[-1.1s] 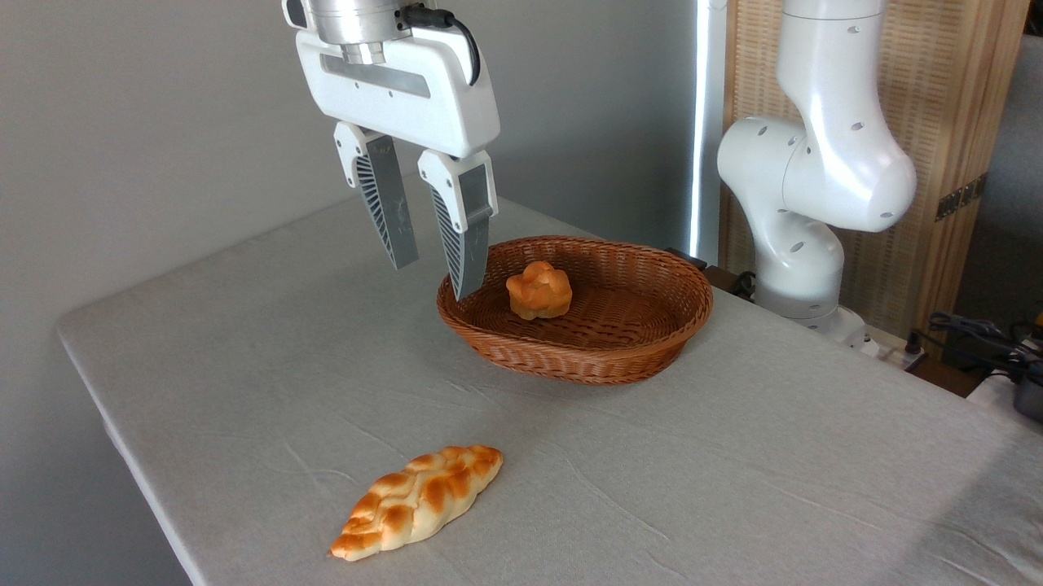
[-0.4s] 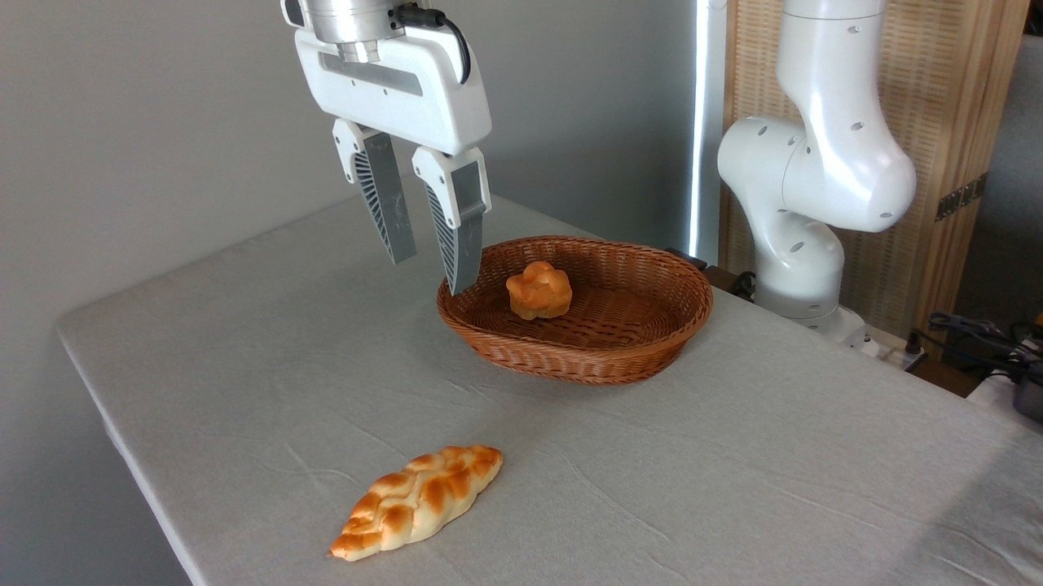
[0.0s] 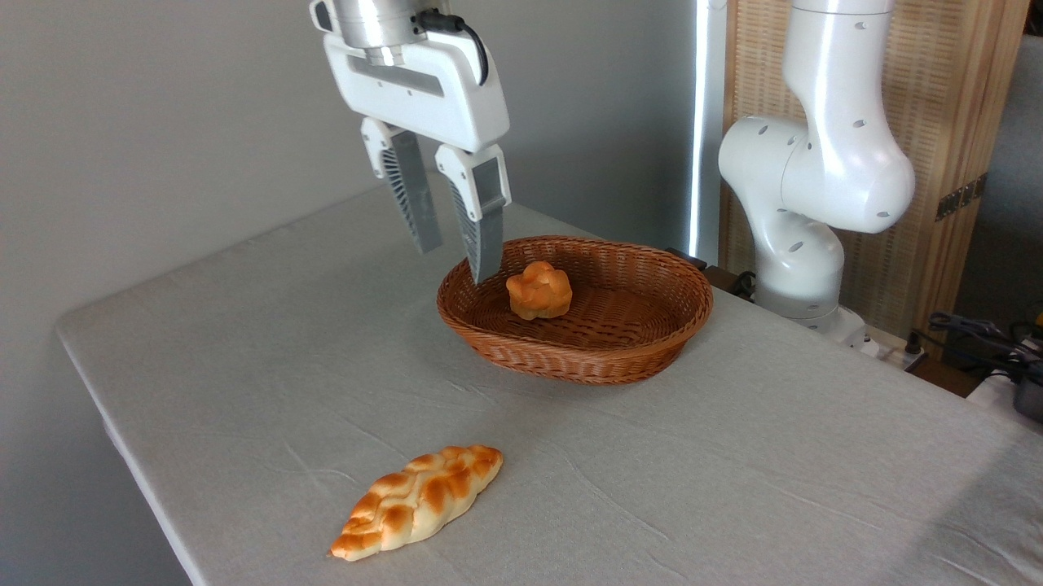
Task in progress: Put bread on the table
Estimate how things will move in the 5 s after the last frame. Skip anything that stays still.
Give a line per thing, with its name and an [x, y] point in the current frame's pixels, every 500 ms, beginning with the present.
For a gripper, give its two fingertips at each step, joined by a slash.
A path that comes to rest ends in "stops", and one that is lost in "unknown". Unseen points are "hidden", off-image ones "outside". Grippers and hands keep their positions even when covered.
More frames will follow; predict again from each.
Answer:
small flower-shaped bread bun: [539, 291] [539, 291] [539, 291] [540, 294] [532, 295] [488, 291] [443, 287] [398, 307] [365, 390] [361, 404] [362, 402]
robot gripper: [432, 249]/[487, 280] [487, 233]/[521, 262] [521, 273]/[552, 300] [528, 286]/[551, 307] [524, 295]/[540, 312] [479, 288]/[494, 307] [435, 282]/[448, 302] [391, 301]/[400, 322] [363, 373]/[368, 401] [350, 353]/[367, 388] [354, 296]/[398, 330]

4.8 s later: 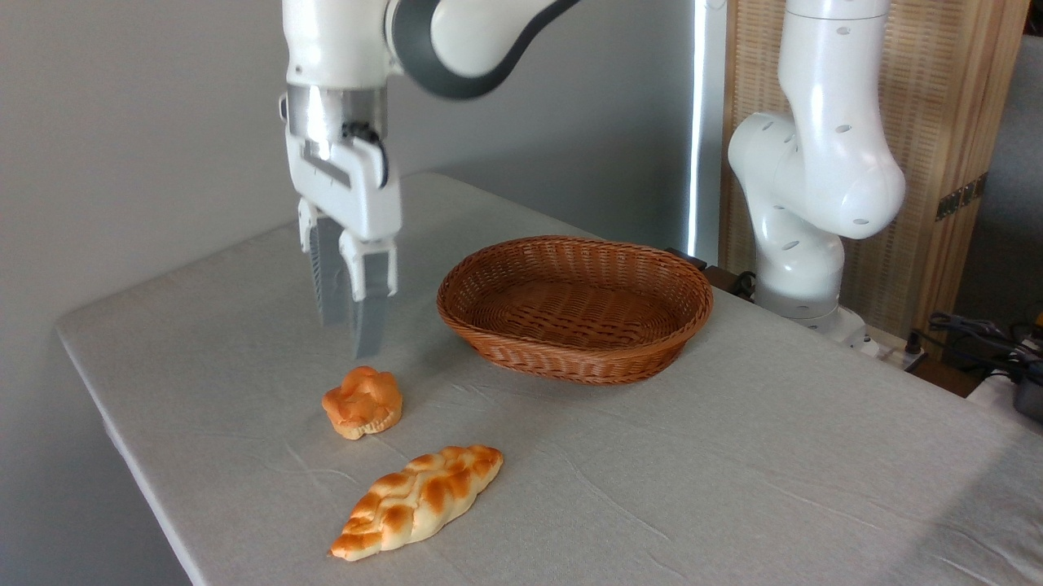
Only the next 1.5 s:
robot gripper: [334, 322]/[367, 358] [383, 256]/[445, 288] [383, 260]/[447, 291] [376, 251]/[440, 283]

